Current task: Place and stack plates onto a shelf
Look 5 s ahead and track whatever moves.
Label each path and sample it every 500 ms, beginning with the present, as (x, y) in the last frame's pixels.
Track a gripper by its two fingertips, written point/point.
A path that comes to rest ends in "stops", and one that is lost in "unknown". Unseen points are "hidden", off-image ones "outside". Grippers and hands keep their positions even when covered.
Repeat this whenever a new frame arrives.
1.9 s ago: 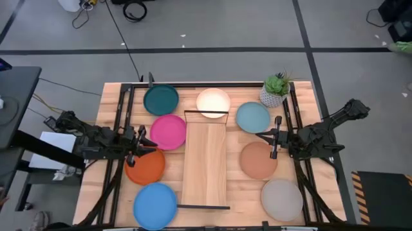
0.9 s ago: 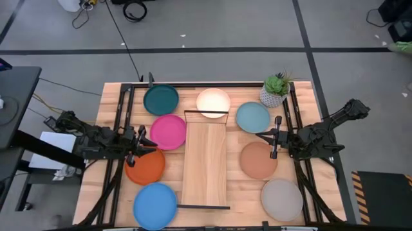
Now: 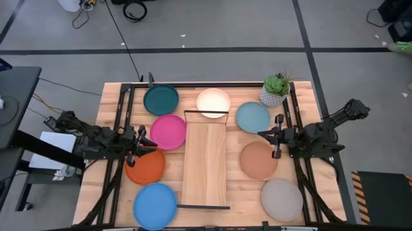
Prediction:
light blue plate: (253, 117) (253, 117) (253, 117) (253, 117) (251, 116) (246, 113) (239, 110) (231, 107) (220, 128) (214, 134) (209, 138)
robot's right gripper: (257, 134)/(257, 134) (257, 115)/(257, 115) (249, 123)/(251, 120) (245, 131)/(247, 126) (244, 130)/(245, 129) (242, 130)/(242, 130) (240, 120)/(240, 120) (232, 119)/(232, 118) (230, 148)/(230, 148) (228, 157)/(228, 157) (219, 154)/(219, 154)

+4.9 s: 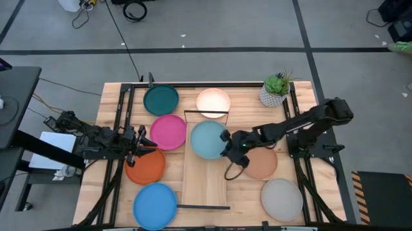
cream plate: (213, 103) (213, 103) (213, 103) (213, 103) (213, 103) (213, 103) (213, 103) (213, 103) (214, 103) (220, 106) (224, 90)
robot's right gripper: (221, 155)/(220, 155) (216, 151)/(216, 151) (217, 152)/(215, 150) (225, 147)/(223, 144) (236, 121)/(236, 118) (236, 98)/(238, 96) (226, 97)/(228, 95) (225, 96)/(228, 92) (226, 99)/(228, 97) (228, 97)/(228, 97) (232, 82)/(232, 82)

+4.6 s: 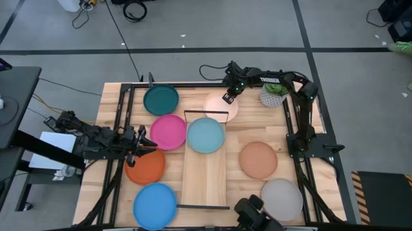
cream plate: (221, 107) (225, 86) (225, 88) (222, 122) (219, 142) (213, 143) (206, 135) stops
robot's right gripper: (229, 96)/(229, 96) (234, 77)/(234, 77) (239, 65)/(239, 65) (223, 107)/(223, 107) (229, 131)/(229, 131) (229, 133)/(230, 133) (225, 132)/(225, 132) (223, 131)/(223, 131) (220, 132)/(223, 132) (230, 147)/(232, 144) (244, 157)/(246, 152)

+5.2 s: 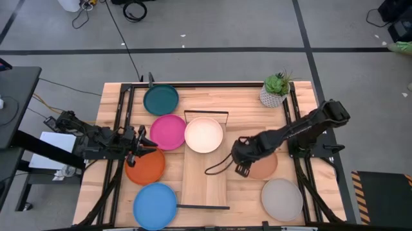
tan plate: (258, 160) (258, 158) (258, 157) (252, 155) (221, 150) (209, 142) (202, 133) stops
robot's right gripper: (241, 164)/(243, 159) (245, 173)/(247, 169) (247, 174)/(249, 171) (250, 169)/(251, 169) (231, 165)/(231, 165) (218, 150)/(218, 150) (214, 148)/(213, 146) (215, 148)/(213, 145) (214, 148)/(212, 144) (212, 145)/(211, 142) (227, 163)/(226, 160)

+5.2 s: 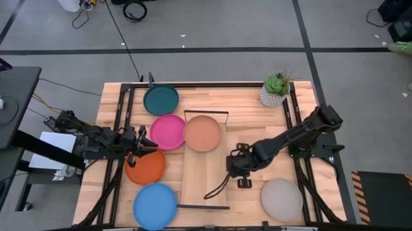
gray plate: (282, 200) (282, 200) (282, 200) (282, 200) (256, 178) (230, 157) (205, 135) (201, 133) (202, 134) (206, 136) (209, 137)
robot's right gripper: (237, 172)/(236, 169) (252, 194)/(255, 193) (261, 201)/(265, 200) (261, 196)/(264, 195) (254, 189)/(254, 189) (248, 165)/(248, 165) (215, 155)/(215, 155) (209, 148)/(209, 148) (213, 152)/(213, 152) (215, 154)/(214, 152) (211, 154)/(211, 148)

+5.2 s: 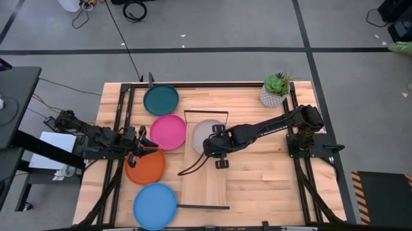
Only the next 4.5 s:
robot's left gripper: (158, 146)/(156, 150) (158, 146)/(156, 150) (157, 146)/(156, 149) (158, 138)/(157, 141) (163, 127)/(164, 129) (169, 140)/(169, 142) (174, 144)/(174, 149) (173, 148)/(174, 153) (172, 149)/(172, 152) (169, 148)/(169, 148)
robot's right gripper: (213, 151)/(213, 146) (213, 152)/(213, 147) (215, 152)/(215, 147) (227, 148)/(227, 143) (229, 139)/(229, 135) (232, 140)/(233, 136) (236, 151)/(236, 147) (238, 145)/(237, 141) (237, 147)/(237, 143) (236, 143)/(236, 140)

